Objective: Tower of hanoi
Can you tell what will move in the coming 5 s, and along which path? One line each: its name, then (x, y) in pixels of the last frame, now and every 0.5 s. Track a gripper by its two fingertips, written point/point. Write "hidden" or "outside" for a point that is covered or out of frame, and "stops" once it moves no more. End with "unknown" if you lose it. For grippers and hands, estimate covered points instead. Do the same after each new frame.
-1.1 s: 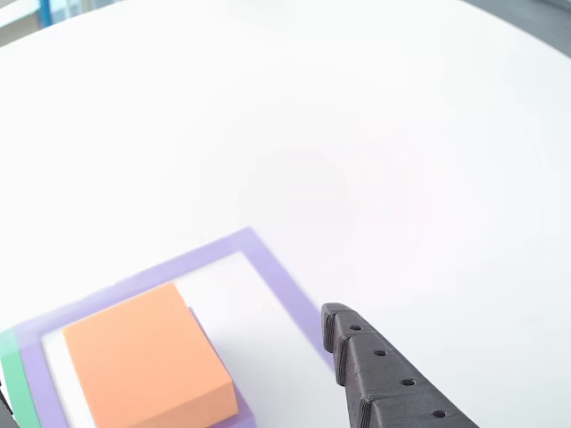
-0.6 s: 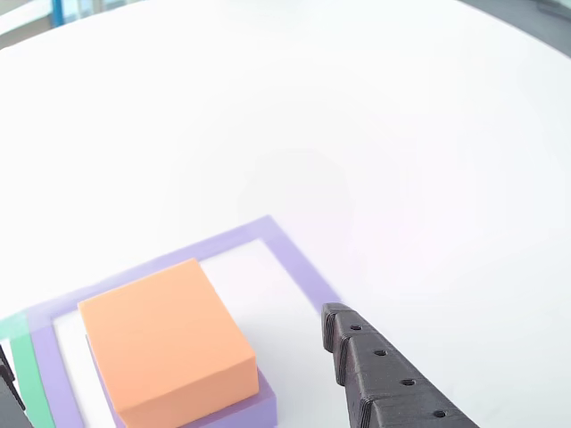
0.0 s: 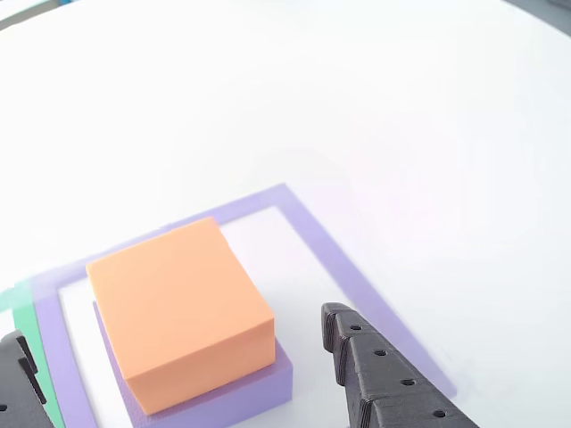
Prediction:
orange block: (183, 314) (197, 322) (220, 327) (241, 312) (244, 309) stops
black robot gripper: (16, 331)/(332, 304) (51, 321)/(332, 304) (114, 311)/(332, 304) (150, 306)/(332, 304) (155, 306)/(332, 304) stops

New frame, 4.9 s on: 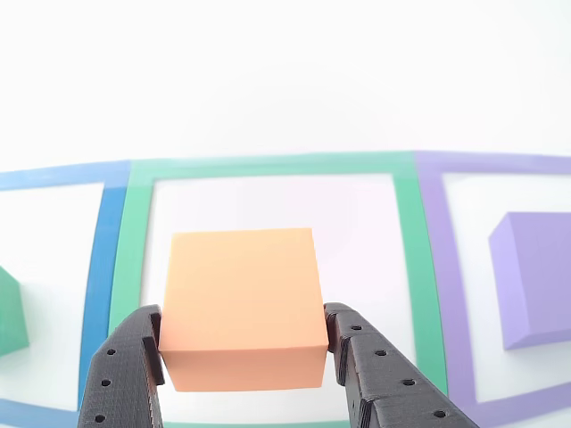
orange block: (244, 309) (244, 309) (244, 309) (245, 319) (247, 344) (249, 369) (270, 348) (371, 240) (419, 243) (459, 294) (497, 357)
black robot gripper: (155, 306)/(332, 304) (155, 306)/(332, 304) (155, 306)/(332, 304) (161, 306)/(332, 304) (174, 305)/(332, 304) (188, 305)/(332, 304) (235, 306)/(332, 304) (271, 308)/(332, 304) (255, 306)/(332, 304) (157, 314)/(332, 304) (38, 325)/(332, 304)

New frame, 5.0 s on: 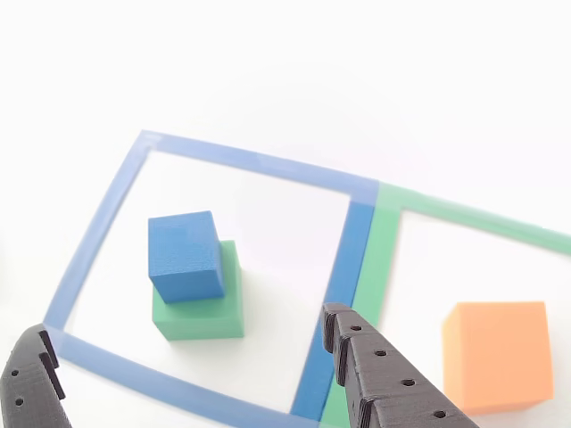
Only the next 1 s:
orange block: (497, 357) (552, 403) (569, 426)
black robot gripper: (38, 325)/(332, 304) (25, 328)/(332, 304) (29, 327)/(332, 304)

